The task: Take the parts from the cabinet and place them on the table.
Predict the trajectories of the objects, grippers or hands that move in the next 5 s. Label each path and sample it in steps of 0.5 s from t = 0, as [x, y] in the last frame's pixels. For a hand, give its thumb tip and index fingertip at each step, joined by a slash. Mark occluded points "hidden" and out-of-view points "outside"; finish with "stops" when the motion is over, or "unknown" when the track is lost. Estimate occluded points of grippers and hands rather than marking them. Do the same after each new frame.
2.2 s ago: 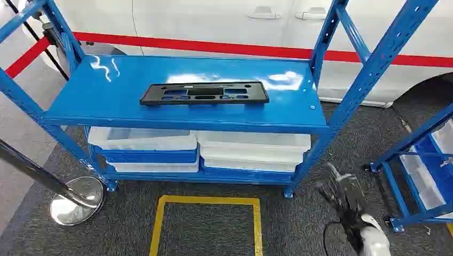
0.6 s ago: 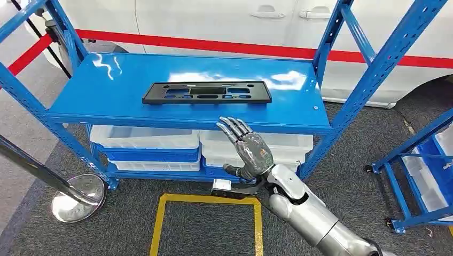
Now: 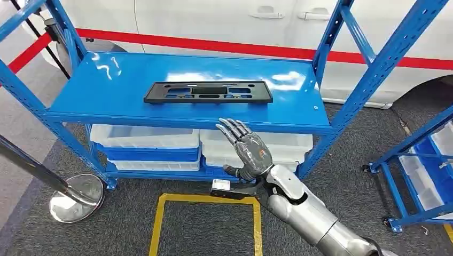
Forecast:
black license plate holder: [208, 93] [200, 100] [193, 111] [195, 126] [197, 140] [198, 155] [197, 155] [197, 155] [198, 154] stops
five-fingered robot hand: [224, 168]/[216, 125] [222, 173]/[217, 128] [217, 176]/[217, 129] [215, 176]/[210, 132] [213, 176]/[203, 134] [211, 176]/[196, 136] [210, 184]/[190, 148] [214, 176]/[195, 142] [219, 162]/[208, 131] [222, 160]/[214, 143] [223, 160]/[215, 147]

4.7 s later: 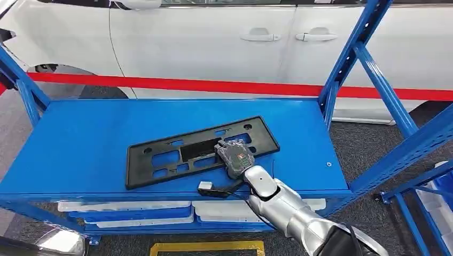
black license plate holder: [200, 152] [201, 152] [185, 149] [170, 154] [151, 174] [140, 187] [136, 186] [142, 181] [149, 176] stops
five-fingered robot hand: [222, 160]/[215, 146] [223, 161]/[215, 147] [221, 155]/[213, 139] [220, 154]/[210, 138] [214, 162]/[203, 145] [210, 170]/[198, 153] [210, 168]/[198, 150] [214, 165]/[202, 147] [217, 161]/[206, 144] stops

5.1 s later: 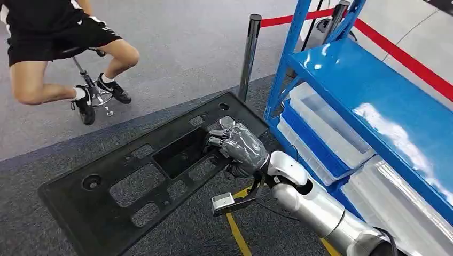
black license plate holder: [150, 174] [159, 170] [163, 162] [166, 159] [152, 158] [147, 155] [144, 151] [144, 145] [145, 137] [147, 129] [147, 129]
five-fingered robot hand: [218, 158]/[207, 144] [222, 155]/[210, 140] [225, 149]/[213, 135] [227, 147]/[214, 133] [216, 141]/[204, 127] [210, 137]/[198, 123] [207, 134]/[194, 120] [204, 130]/[192, 115] [203, 124]/[190, 110] [202, 119]/[188, 104] [200, 119]/[186, 104]
human hand on the left: outside outside outside outside [30, 10]/[39, 12] [73, 7]/[80, 10] [127, 4]/[132, 7] [162, 6]/[166, 9] [185, 12]/[189, 16] [208, 17]/[212, 22] [220, 10]/[224, 15]

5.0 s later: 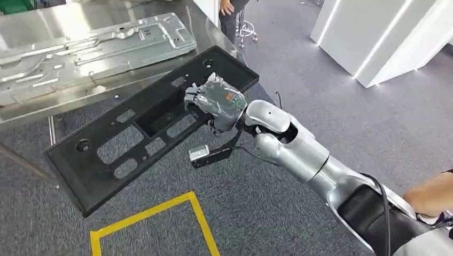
black license plate holder: [147, 129] [150, 129] [153, 127] [153, 128] [152, 129] [151, 132] [153, 136] [158, 131] [176, 112] [212, 110] [181, 146]
five-fingered robot hand: [200, 119]/[186, 104] [201, 120]/[188, 105] [202, 119]/[188, 104] [201, 119]/[187, 104] [198, 121]/[184, 106] [197, 124]/[182, 109] [198, 127]/[183, 113] [201, 124]/[187, 110] [211, 115]/[199, 99] [236, 119]/[228, 103] [217, 149]/[208, 134]
human hand on the left: [220, 10]/[224, 15] [229, 11]/[233, 17] [228, 12]/[231, 18] [228, 12]/[232, 18] [229, 15]/[232, 21] [243, 23]/[246, 29] [277, 34]/[280, 40] [319, 52]/[320, 59] [349, 73]/[348, 81] [370, 90]/[372, 98] [369, 89]/[372, 97]

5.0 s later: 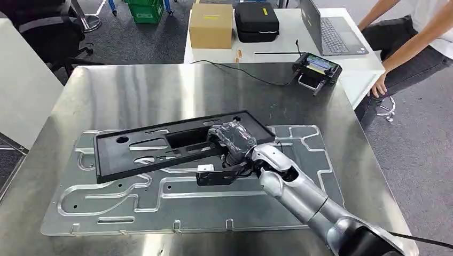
black license plate holder: [181, 146] [157, 156] [197, 137] [208, 136] [202, 141] [190, 138] [181, 126] [185, 107] [184, 91] [176, 79] [166, 69]
five-fingered robot hand: [217, 149]/[208, 134] [208, 154]/[197, 138] [222, 147]/[215, 132] [227, 147]/[222, 132] [210, 149]/[214, 123] [196, 150]/[201, 116] [187, 153]/[192, 108] [184, 159]/[191, 105] [208, 163]/[216, 112] [235, 177]/[245, 138] [262, 199]/[274, 175]
human hand on the left: [369, 89]/[372, 97] [368, 90]/[370, 98] [368, 90]/[370, 98] [368, 90]/[370, 98] [368, 90]/[370, 98] [360, 85]/[361, 93] [354, 78]/[354, 86] [349, 73]/[349, 80] [344, 64]/[344, 72] [329, 56]/[329, 64] [309, 48]/[310, 56]

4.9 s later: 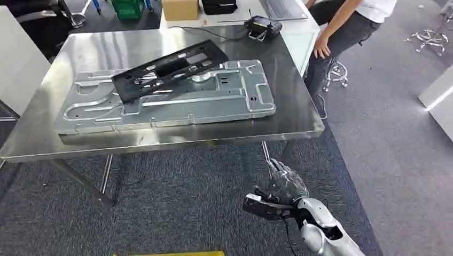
black license plate holder: [169, 71] [153, 60] [102, 60] [66, 58] [37, 56] [9, 55] hidden hidden hidden hidden hidden
five-fingered robot hand: [256, 190]/[267, 162] [289, 236]/[302, 226] outside outside outside outside outside outside outside outside outside
human hand on the left: [314, 50]/[316, 58] [287, 40]/[290, 48] [241, 26]/[243, 33] [204, 21]/[208, 27] [164, 20]/[169, 26] [124, 19]/[130, 26] [75, 24]/[82, 31] [29, 34]/[38, 39] outside outside outside
human hand on the right: outside outside outside [430, 153]/[426, 151] [393, 126]/[389, 125] [347, 93]/[343, 93] [299, 69]/[295, 69] [260, 56]/[257, 55] [215, 45]/[212, 43] [183, 40]/[181, 37] outside

